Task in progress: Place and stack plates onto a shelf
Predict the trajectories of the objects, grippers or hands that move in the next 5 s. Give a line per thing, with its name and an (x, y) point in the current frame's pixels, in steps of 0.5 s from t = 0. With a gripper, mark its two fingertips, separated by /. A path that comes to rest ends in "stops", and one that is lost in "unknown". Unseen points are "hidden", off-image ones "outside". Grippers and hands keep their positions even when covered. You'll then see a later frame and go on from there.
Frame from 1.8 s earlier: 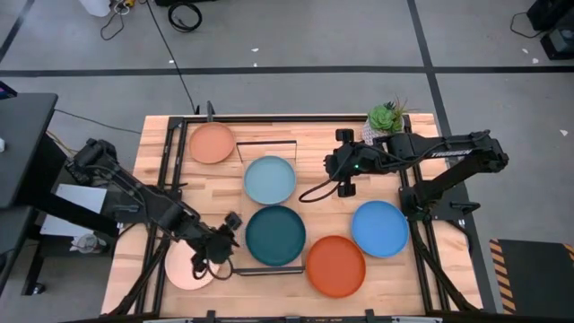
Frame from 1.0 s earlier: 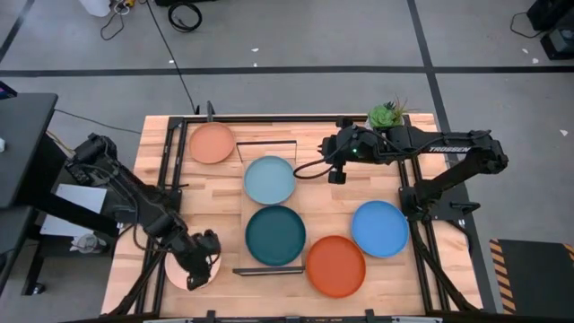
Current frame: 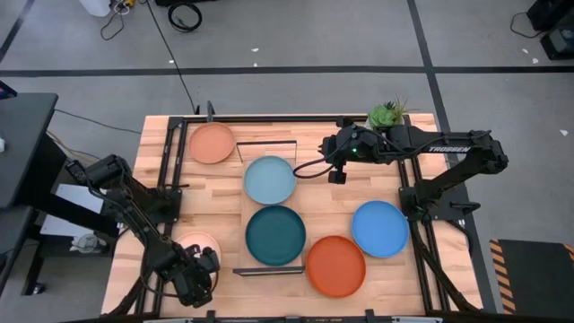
pale pink plate: (195, 257) (195, 257) (200, 240) (227, 203) (257, 177) (271, 173) stops
robot's left gripper: (207, 278)/(209, 285) (207, 277)/(208, 284) (203, 267)/(204, 267) (221, 231)/(221, 232) (247, 201)/(247, 202) (255, 193)/(255, 193) (256, 194)/(256, 195) (250, 194)/(248, 198) (236, 189)/(236, 193) (223, 185)/(223, 186) (214, 167)/(215, 169)
robot's right gripper: (319, 151)/(319, 148) (318, 151)/(319, 148) (319, 150)/(319, 147) (316, 147)/(317, 144) (318, 148)/(318, 145) (323, 152)/(323, 149) (323, 157)/(324, 154) (324, 154)/(325, 151) (325, 139)/(326, 136) (323, 143)/(324, 140) (314, 141)/(315, 138)

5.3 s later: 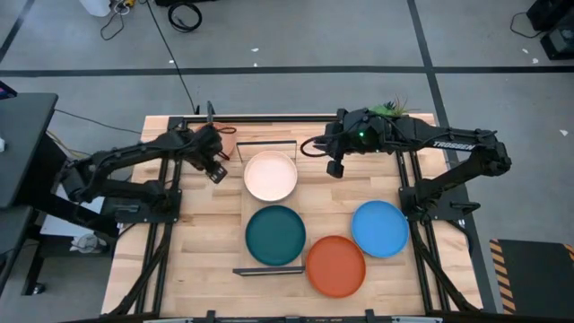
salmon plate: (213, 143) (213, 142) (209, 142) (207, 142) (214, 142) (236, 148) (258, 154) (271, 161) (269, 171) (267, 178) (265, 178)
robot's left gripper: (214, 166)/(218, 171) (213, 162)/(219, 169) (215, 166)/(218, 171) (215, 169)/(215, 170) (218, 153)/(218, 153) (241, 125)/(241, 125) (257, 153)/(257, 153) (254, 200)/(254, 200) (253, 199)/(253, 200) (252, 197)/(251, 198) (252, 193)/(250, 199)
robot's right gripper: (313, 146)/(314, 143) (314, 148)/(314, 145) (313, 150)/(314, 147) (313, 152)/(314, 149) (313, 152)/(314, 149) (312, 151)/(313, 148) (328, 150)/(329, 147) (342, 148)/(344, 145) (339, 154)/(340, 151) (335, 153)/(337, 151) (334, 152)/(336, 150)

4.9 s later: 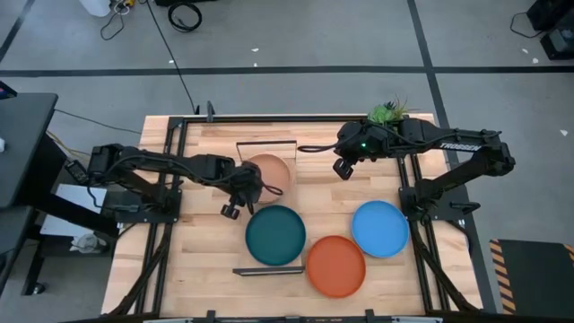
red-orange plate: (335, 266) (335, 266) (335, 266) (335, 266) (335, 266) (335, 266) (335, 266) (334, 266) (338, 264) (333, 256) (310, 240)
robot's left gripper: (253, 193)/(250, 199) (259, 191)/(258, 197) (283, 185)/(284, 192) (286, 183)/(286, 190) (260, 184)/(260, 191) (249, 169)/(250, 176) (243, 156)/(245, 162) (232, 139)/(234, 146) (235, 139)/(238, 146) (247, 162)/(248, 169) (248, 174)/(249, 182)
robot's right gripper: (334, 152)/(336, 150) (332, 157)/(333, 155) (328, 158)/(329, 155) (328, 161)/(329, 159) (338, 190)/(339, 187) (331, 213)/(332, 210) (333, 234)/(334, 227) (335, 242)/(336, 236) (336, 241)/(337, 241) (354, 228)/(354, 228) (348, 202)/(348, 202)

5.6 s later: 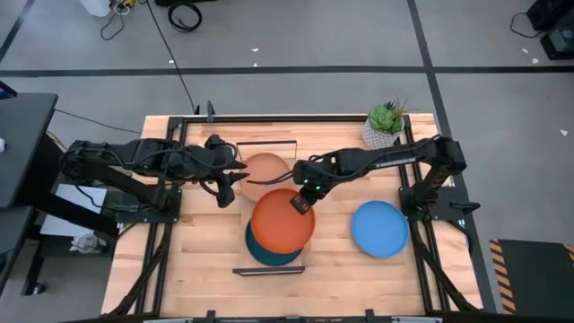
red-orange plate: (283, 221) (270, 234) (272, 236) stops
bright blue plate: (379, 229) (379, 229) (379, 229) (379, 229) (379, 229) (379, 229) (379, 229) (379, 229) (375, 233) (369, 240) (358, 239)
robot's left gripper: (246, 167)/(249, 174) (247, 167)/(250, 174) (246, 177)/(248, 183) (242, 181)/(243, 189) (253, 176)/(254, 184) (257, 174)/(257, 182) (262, 171)/(263, 179) (261, 174)/(263, 182) (260, 185)/(261, 192) (259, 168)/(261, 175) (258, 152)/(260, 159)
robot's right gripper: (303, 201)/(303, 201) (288, 213)/(288, 212) (295, 219)/(297, 215) (318, 223)/(320, 218) (350, 229)/(352, 224) (367, 223)/(369, 218) (371, 216)/(370, 210) (360, 212)/(357, 208) (360, 212)/(360, 212) (366, 214)/(366, 214) (367, 217)/(367, 217)

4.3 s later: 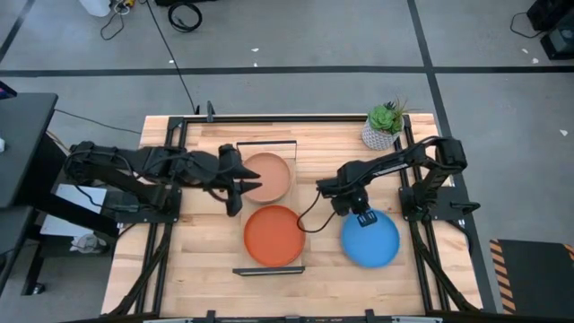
bright blue plate: (370, 239) (368, 242) (344, 235) (321, 220) (304, 209) (294, 210) (282, 224) (275, 236) stops
robot's left gripper: (260, 177)/(262, 184) (259, 159)/(261, 167) (257, 146)/(259, 153) (254, 149)/(256, 156) (253, 150)/(256, 157) (254, 148)/(257, 155) (254, 149)/(256, 156) (254, 153)/(256, 160) (250, 156)/(252, 163) (252, 169)/(252, 176) (263, 173)/(263, 178)
robot's right gripper: (359, 214)/(359, 214) (367, 216)/(367, 216) (362, 216)/(362, 216) (345, 206)/(345, 206) (325, 200)/(325, 200) (323, 203)/(323, 203) (304, 208)/(305, 208) (297, 223)/(300, 221) (300, 213)/(302, 209) (316, 209)/(317, 205) (324, 187)/(325, 184)

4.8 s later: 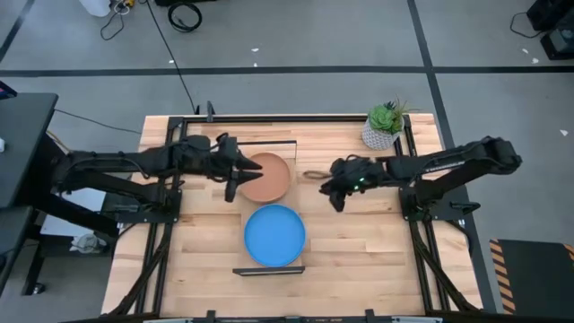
robot's left gripper: (262, 168)/(262, 175) (255, 172)/(256, 176) (238, 166)/(238, 169) (235, 175)/(235, 176) (231, 179)/(231, 179) stops
robot's right gripper: (319, 193)/(320, 189) (338, 185)/(338, 183) (349, 181)/(349, 180) (350, 182)/(350, 181) (356, 183)/(355, 183) stops

